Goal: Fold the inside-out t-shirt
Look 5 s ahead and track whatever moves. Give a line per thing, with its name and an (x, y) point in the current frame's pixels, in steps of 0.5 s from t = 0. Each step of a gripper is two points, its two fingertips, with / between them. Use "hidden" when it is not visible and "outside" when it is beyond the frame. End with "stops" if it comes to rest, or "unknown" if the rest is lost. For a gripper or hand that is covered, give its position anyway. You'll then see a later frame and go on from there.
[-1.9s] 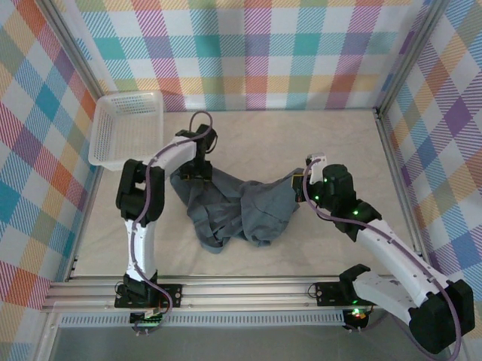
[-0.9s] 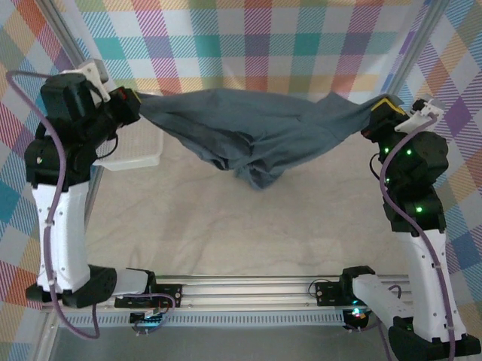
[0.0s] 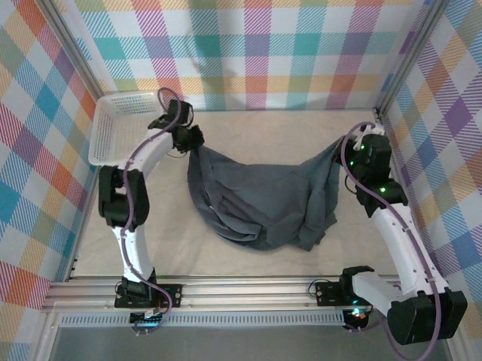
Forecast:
grey-blue t-shirt: (264, 198) (264, 199) (264, 199) (264, 199) (262, 200) (261, 201) (261, 201) (261, 197) (258, 163) (245, 97) (249, 123)
robot's left gripper: (196, 142)/(199, 141) (202, 153)/(209, 153) (210, 184)/(219, 187) (209, 184)/(216, 186) (201, 171)/(201, 171) (168, 206)/(174, 203) (175, 201)/(182, 194) (178, 203)/(178, 203) (137, 76)/(138, 76) (80, 47)/(81, 47) (33, 40)/(33, 40)
robot's right gripper: (345, 140)/(345, 140) (335, 150)/(335, 150) (333, 150)/(333, 151) (332, 150)/(332, 151) (332, 149)/(332, 149) (332, 150)/(332, 150) (331, 151)/(331, 151) (331, 151)/(331, 151) (374, 64)/(375, 64) (440, 13)/(441, 13) outside

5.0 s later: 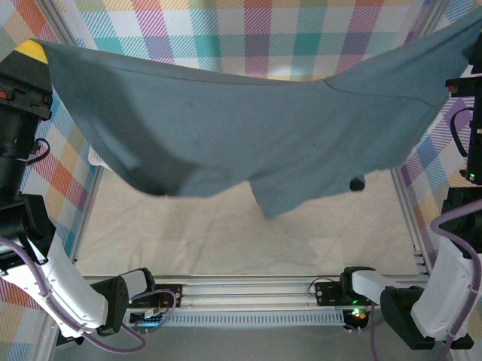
grey-blue t-shirt: (249, 123) (246, 131) (254, 62) (256, 99) (257, 137) (259, 174) (259, 174) (262, 175) stops
robot's left gripper: (33, 40)/(33, 40) (84, 29)/(84, 28) (103, 11)/(103, 11) (184, 142)/(184, 142) (175, 190)/(175, 190) (158, 182)/(171, 176) (199, 165)/(199, 165) (190, 183)/(190, 183) (183, 176)/(192, 172) (174, 185)/(185, 180) (174, 188)/(185, 183)
robot's right gripper: outside outside outside (335, 125)/(335, 125) (340, 184)/(340, 184) (335, 169)/(350, 172) (324, 164)/(326, 165) (337, 183)/(337, 183) (349, 182)/(351, 185) (345, 213)/(350, 219) (348, 205)/(351, 210)

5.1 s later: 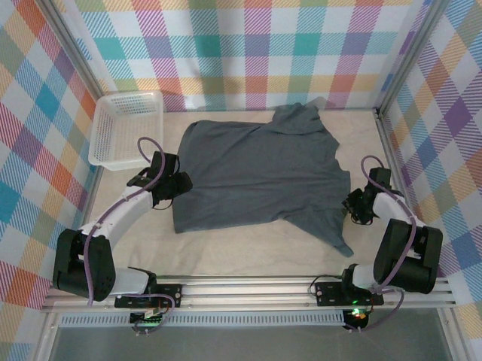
grey-blue t-shirt: (264, 176) (266, 177) (268, 178) (269, 180) (270, 180) (270, 185) (272, 179) (272, 172) stops
robot's left gripper: (174, 188)/(185, 183) (172, 189)/(184, 183) (163, 213)/(174, 207) (181, 237)/(190, 230) (189, 236)/(191, 235) (178, 236)/(178, 236) (180, 213)/(180, 213) (179, 201)/(180, 201) (175, 206)/(183, 200) (165, 189)/(178, 180) (167, 196)/(181, 188)
robot's right gripper: (346, 206)/(350, 211) (344, 211)/(348, 216) (360, 202)/(361, 202) (357, 206)/(357, 206) (358, 206)/(358, 206) (360, 228)/(360, 228) (361, 215)/(361, 215) (360, 200)/(360, 200) (347, 194)/(353, 202) (344, 223)/(352, 234) (334, 202)/(334, 203)

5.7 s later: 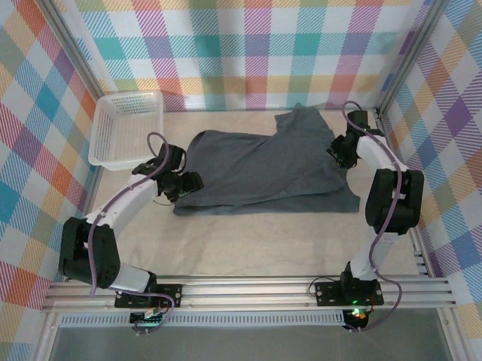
grey-blue t-shirt: (270, 168) (270, 168) (266, 190) (263, 202) stops
robot's left gripper: (184, 194)/(199, 187) (199, 182)/(200, 182) (190, 217)/(191, 217) (185, 165)/(197, 162) (175, 163)/(196, 159) (181, 159)/(199, 156) (190, 164)/(202, 161) (199, 158)/(209, 155) (193, 158)/(195, 158) (182, 147)/(193, 143) (196, 157)/(203, 158)
robot's right gripper: (332, 154)/(338, 160) (342, 191)/(342, 191) (342, 214)/(342, 214) (329, 147)/(337, 150) (318, 151)/(326, 153) (324, 152)/(324, 152) (335, 144)/(335, 144) (332, 146)/(332, 146) (336, 149)/(337, 149) (334, 149)/(334, 150) (331, 150)/(331, 150)

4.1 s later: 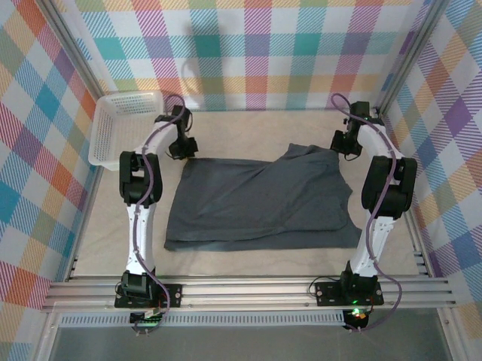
robot's left gripper: (187, 157)/(189, 157) (189, 144)/(203, 141) (194, 155)/(199, 155) (186, 149)/(195, 148) (198, 154)/(203, 154) (195, 153)/(196, 153) (197, 157)/(207, 155) (198, 158)/(199, 158) (188, 156)/(188, 156) (188, 156)/(188, 156) (182, 170)/(182, 170)
robot's right gripper: (339, 150)/(339, 150) (332, 150)/(332, 150) (331, 149)/(331, 150) (331, 150)/(331, 150) (331, 148)/(331, 148) (331, 149)/(331, 149) (331, 149)/(331, 149) (331, 150)/(331, 150) (335, 152)/(335, 152) (335, 145)/(335, 145) (338, 160)/(338, 160)

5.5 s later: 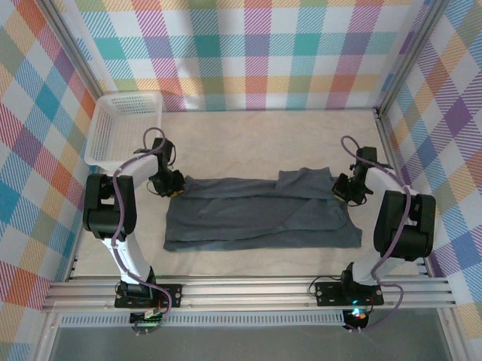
grey-blue t-shirt: (261, 212) (261, 212) (261, 213) (261, 214) (261, 214) (261, 214) (261, 214) (260, 211) (253, 199) (233, 197) (233, 197)
robot's left gripper: (176, 193)/(179, 191) (176, 180)/(188, 175) (182, 182)/(195, 177) (180, 181)/(193, 176) (186, 180)/(199, 175) (192, 181)/(207, 176) (193, 183)/(207, 179) (210, 205)/(210, 205) (231, 164)/(231, 164) (243, 146)/(248, 144) (201, 153)/(211, 148)
robot's right gripper: (337, 194)/(338, 195) (330, 164)/(341, 170) (325, 172)/(325, 172) (330, 196)/(335, 199) (297, 168)/(309, 172) (296, 183)/(296, 183) (289, 217)/(300, 219) (311, 204)/(312, 204) (306, 193)/(306, 193) (244, 227)/(245, 227) (267, 226)/(279, 228)

